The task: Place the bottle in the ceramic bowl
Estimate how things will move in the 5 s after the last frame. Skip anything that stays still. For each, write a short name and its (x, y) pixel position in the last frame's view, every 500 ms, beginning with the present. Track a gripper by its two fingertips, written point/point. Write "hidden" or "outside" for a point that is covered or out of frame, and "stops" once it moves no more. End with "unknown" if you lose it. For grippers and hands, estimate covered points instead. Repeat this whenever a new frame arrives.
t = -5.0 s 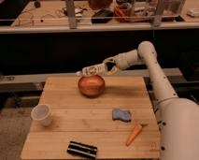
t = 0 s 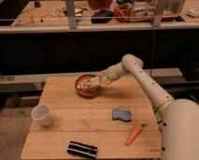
white labeled bottle: (90, 84) (88, 84) (87, 85) (85, 86) (83, 86) (81, 87) (79, 88) (78, 88) (76, 89) (74, 90) (73, 91)
reddish-brown ceramic bowl: (89, 86) (87, 86) (85, 87) (83, 88) (81, 88) (80, 89) (78, 90) (76, 91) (74, 92) (72, 93) (71, 94)
robot's right gripper: (101, 82)/(100, 81) (100, 83)/(99, 82) (98, 84)/(98, 82) (97, 84)/(97, 83) (93, 85)/(93, 84) (91, 86)/(91, 85) (90, 86)/(90, 85) (88, 87)/(87, 86) (87, 88)/(86, 87) (86, 88)/(85, 87) (84, 89)/(84, 88)

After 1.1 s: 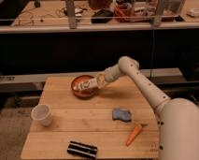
white labeled bottle: (87, 85) (85, 86) (83, 86) (81, 87) (79, 88) (77, 88) (75, 89) (74, 90) (73, 91) stops
reddish-brown ceramic bowl: (85, 87) (83, 88) (81, 89) (79, 90) (77, 91) (75, 91) (73, 92) (72, 93) (70, 94) (70, 95) (69, 96)
robot's right gripper: (98, 84)/(98, 83) (96, 84)/(96, 83) (93, 85)/(93, 84) (91, 86)/(90, 85) (90, 86)/(90, 85) (88, 87)/(87, 86) (86, 88)/(86, 87) (85, 88)/(85, 87) (84, 89)/(84, 88) (85, 93)/(82, 84) (88, 96)/(81, 80)

